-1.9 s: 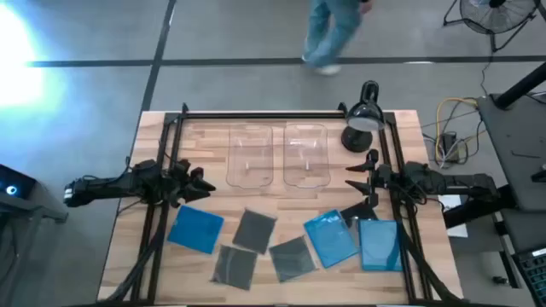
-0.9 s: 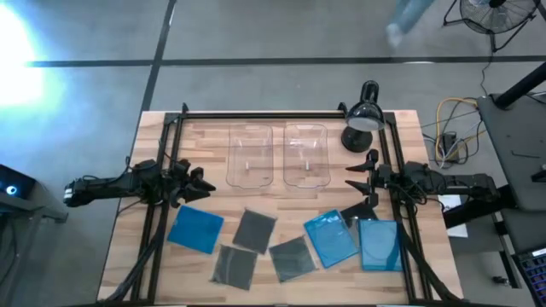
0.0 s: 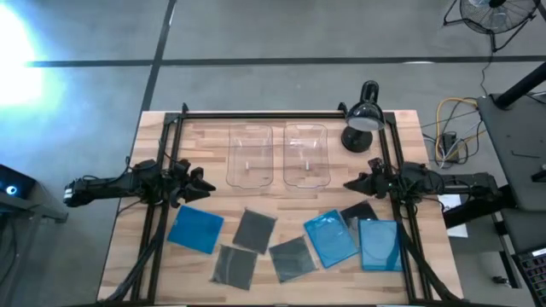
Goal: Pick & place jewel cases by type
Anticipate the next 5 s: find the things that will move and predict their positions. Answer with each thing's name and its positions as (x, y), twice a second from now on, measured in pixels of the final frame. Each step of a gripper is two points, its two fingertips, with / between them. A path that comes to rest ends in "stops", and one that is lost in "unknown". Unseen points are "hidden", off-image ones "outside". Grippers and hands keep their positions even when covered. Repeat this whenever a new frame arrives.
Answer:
robot's left gripper: (215, 191)/(212, 195) (215, 191)/(212, 195) (215, 178)/(213, 181) (217, 177)/(215, 177) (223, 197)/(224, 200) (226, 215)/(227, 220) (236, 221)/(236, 228) (240, 229)/(240, 235) (238, 229)/(237, 235) (240, 226)/(240, 233) (240, 225)/(240, 231)
robot's right gripper: (345, 188)/(343, 186) (339, 174)/(339, 175) (330, 193)/(333, 196) (317, 215)/(323, 214) (289, 223)/(296, 223) (271, 221)/(278, 221) (273, 229)/(282, 228) (268, 231)/(277, 230) (258, 223)/(265, 220) (259, 229)/(265, 227) (264, 227)/(264, 227)

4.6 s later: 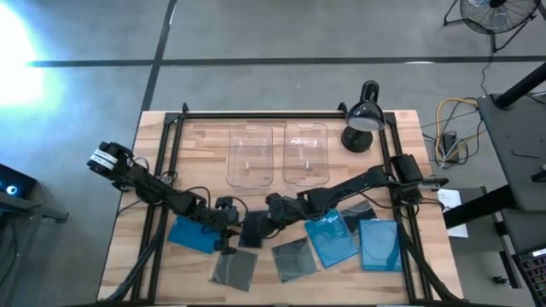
black jewel case: (253, 229) (254, 229) (255, 229) (256, 229) (259, 203) (275, 166) (301, 162) (326, 158) (303, 163) (301, 162) (301, 168)
clear plastic bin: (306, 154) (306, 154) (306, 154) (306, 154) (306, 154) (309, 154) (317, 154) (325, 154) (312, 155) (304, 155) (303, 154)
robot's left gripper: (241, 226)/(241, 232) (238, 224)/(238, 230) (234, 218)/(234, 224) (234, 218)/(235, 224) (233, 217)/(234, 223) (228, 201)/(230, 207) stops
robot's right gripper: (258, 229)/(262, 228) (264, 227)/(264, 227) (264, 227)/(264, 227) (264, 227)/(264, 227) (260, 212)/(260, 212) (297, 151)/(297, 151) (304, 146)/(304, 146) (331, 154)/(331, 154) (304, 161)/(304, 161) (306, 160)/(306, 160) (307, 155)/(315, 152)

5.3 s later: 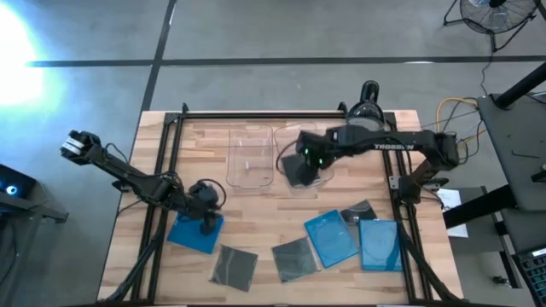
black jewel case: (235, 268) (235, 268) (235, 268) (242, 253) (249, 237) (255, 225) (255, 225) (255, 225) (257, 225) (256, 225) (251, 227)
robot's left gripper: (220, 211)/(222, 217) (214, 247)/(211, 253) (215, 263)/(210, 269) (234, 279)/(229, 286) (256, 255)/(254, 262) (240, 227)/(240, 235) (228, 236)/(228, 243) (234, 237)/(234, 244) (235, 238)/(236, 245) (240, 240)/(240, 247) (237, 245)/(237, 252)
robot's right gripper: (304, 173)/(312, 165) (297, 199)/(303, 190) (283, 216)/(288, 207) (289, 237)/(293, 226) (287, 250)/(291, 239) (271, 236)/(279, 229) (271, 231)/(280, 227) (261, 232)/(270, 229) (265, 221)/(274, 217) (268, 231)/(277, 227) (265, 232)/(273, 227)

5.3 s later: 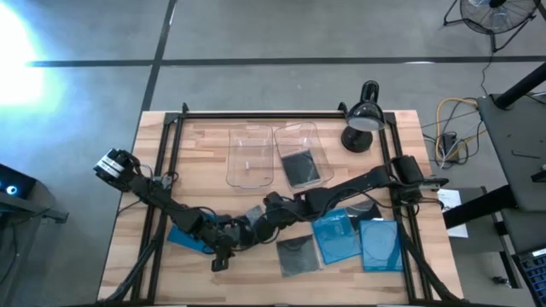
black jewel case: (247, 228) (247, 231) (249, 232) (251, 231) (271, 191) (302, 153) (303, 157) (298, 157) (294, 155) stops
robot's left gripper: (236, 247)/(235, 254) (235, 246)/(235, 253) (237, 247)/(237, 253) (240, 243)/(240, 249) (231, 247)/(231, 254) (235, 237)/(237, 243) stops
robot's right gripper: (258, 233)/(266, 227) (247, 240)/(254, 235) (251, 243)/(259, 238) (259, 244)/(260, 243) (282, 206)/(282, 206) (308, 166)/(308, 166) (304, 159)/(304, 159) (295, 164)/(295, 165) (284, 158)/(288, 163) (279, 201)/(285, 197) (319, 257)/(316, 244)

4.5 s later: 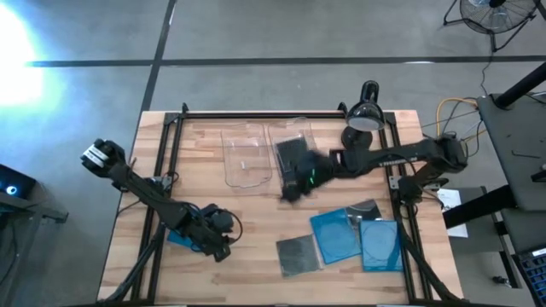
black jewel case: (298, 256) (298, 256) (298, 256) (293, 250) (272, 229) (272, 228) (272, 226) (271, 227) (268, 229) (265, 230) (263, 230)
robot's left gripper: (232, 233)/(234, 239) (235, 233)/(235, 240) (235, 233)/(236, 240) (235, 232)/(236, 239) (238, 231)/(240, 238) (247, 230)/(250, 234) (252, 241)/(255, 245) (254, 238)/(257, 242) (246, 241)/(248, 247) stops
robot's right gripper: (279, 201)/(285, 197) (319, 257)/(316, 244) (319, 271)/(313, 260) (303, 263)/(298, 253) (280, 234)/(280, 222) (284, 238)/(293, 232) (289, 230)/(299, 225) (285, 229)/(294, 225) (272, 230)/(280, 224) (263, 240)/(270, 235) (269, 236)/(270, 236)

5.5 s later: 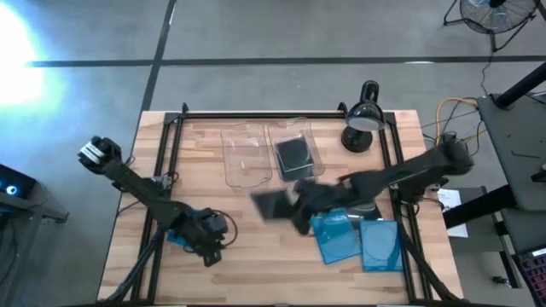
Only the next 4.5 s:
black jewel case: (272, 205) (294, 153) (296, 159) (297, 165) (298, 169) stops
blue disc case: (195, 229) (195, 229) (195, 229) (195, 229) (195, 229) (201, 230) (227, 234) (241, 237) (244, 239) (263, 248)
robot's left gripper: (224, 240)/(226, 246) (230, 233)/(232, 239) (231, 232)/(233, 238) (231, 232)/(233, 238) (229, 234)/(232, 240) (206, 224)/(209, 230) (247, 234)/(249, 240) (216, 222)/(219, 228) (215, 236)/(219, 241) (237, 251)/(240, 256)
robot's right gripper: (285, 211)/(285, 211) (309, 157)/(309, 157) (317, 174)/(317, 174) (301, 168)/(301, 167) (294, 115)/(295, 104) (285, 152)/(289, 140) (288, 195)/(293, 183) (281, 245)/(287, 235) (275, 238)/(283, 236) (280, 239)/(288, 238)

